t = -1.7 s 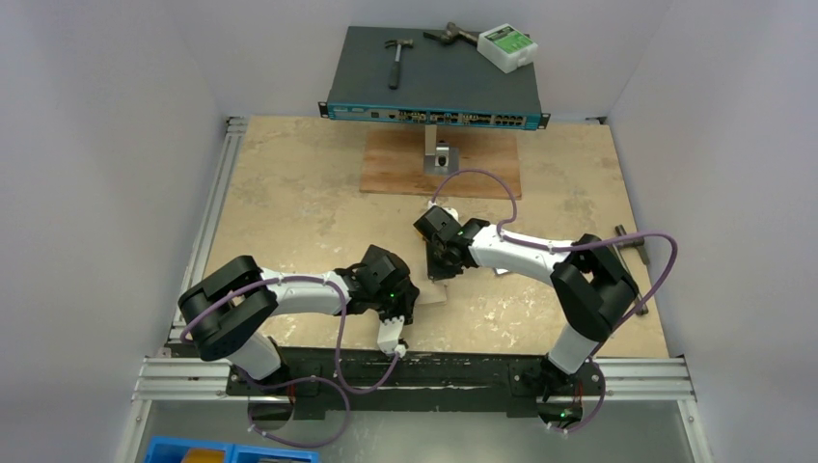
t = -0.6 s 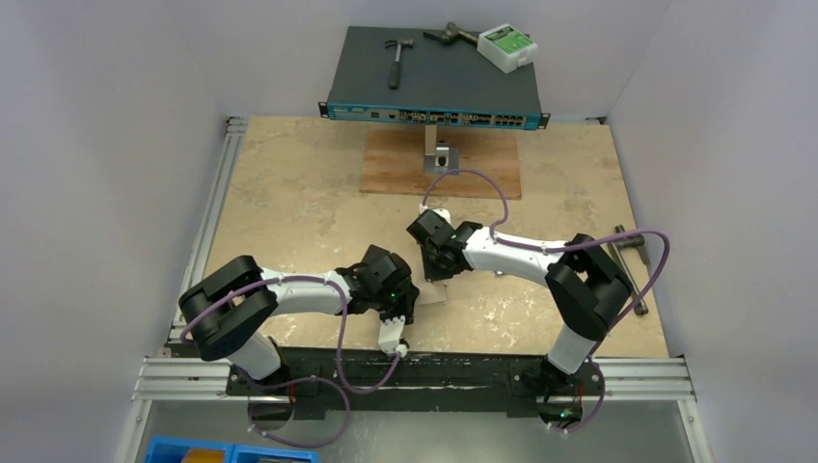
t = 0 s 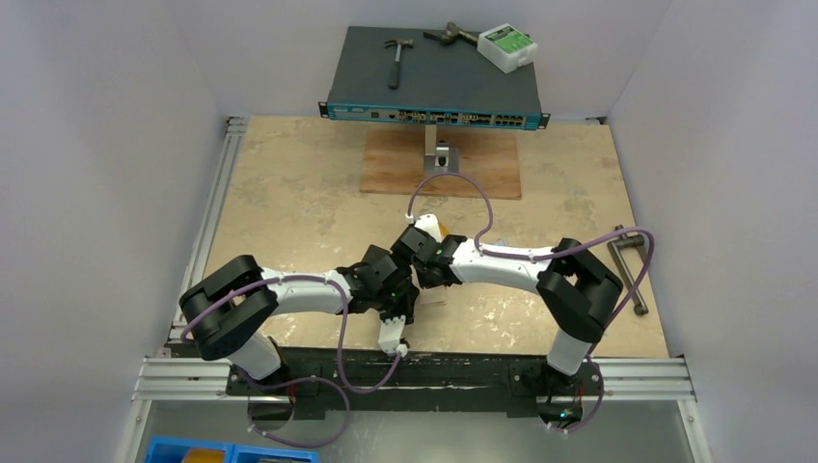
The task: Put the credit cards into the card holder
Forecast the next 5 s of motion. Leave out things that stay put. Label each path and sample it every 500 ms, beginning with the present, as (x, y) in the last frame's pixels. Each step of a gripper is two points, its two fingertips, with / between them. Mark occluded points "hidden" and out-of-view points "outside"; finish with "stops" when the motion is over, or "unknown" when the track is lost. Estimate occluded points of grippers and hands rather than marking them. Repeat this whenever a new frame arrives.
beige card holder: (427, 285) (421, 286) (411, 287) (397, 289) (393, 296) (409, 305) (422, 309) (424, 310) (431, 304) (438, 295) (438, 295)
robot's left gripper: (417, 294)/(414, 294) (416, 293)/(413, 294) (388, 287)/(381, 292) (354, 251)/(351, 265) (333, 223)/(337, 237) (325, 208)/(333, 220) (328, 209)/(336, 221) (326, 227)/(334, 238) stops
robot's right gripper: (430, 281)/(432, 281) (431, 284)/(432, 284) (404, 286)/(405, 286) (399, 288)/(401, 287) (394, 295)/(409, 288) (406, 307)/(428, 299) (443, 285)/(464, 281) (432, 309)/(453, 302) (447, 292)/(449, 291) (431, 276)/(450, 275) (432, 275)/(446, 272)

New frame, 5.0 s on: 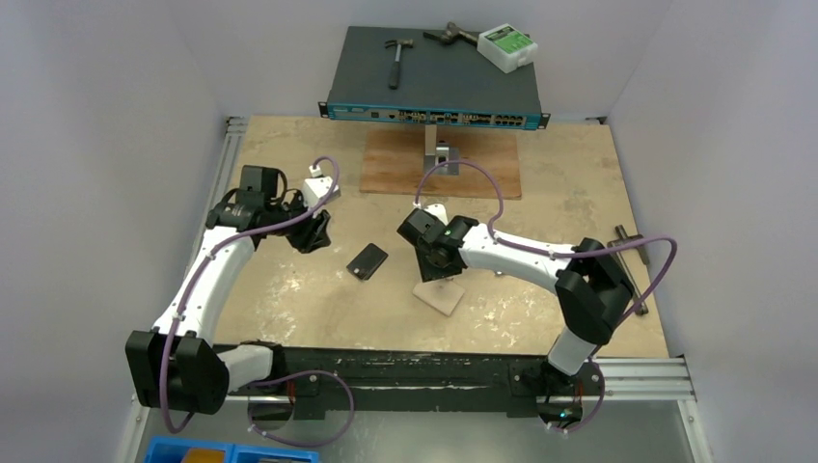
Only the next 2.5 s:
robot's left gripper: (323, 232)/(330, 241) (312, 230)/(320, 238) (281, 217)/(293, 221) (285, 216)/(298, 218) (292, 213)/(321, 222) (287, 208)/(321, 219)
robot's right gripper: (432, 275)/(446, 272) (444, 259)/(472, 257) (532, 195)/(570, 211) (536, 203)/(572, 217) (531, 202)/(568, 213) (533, 198)/(570, 209)

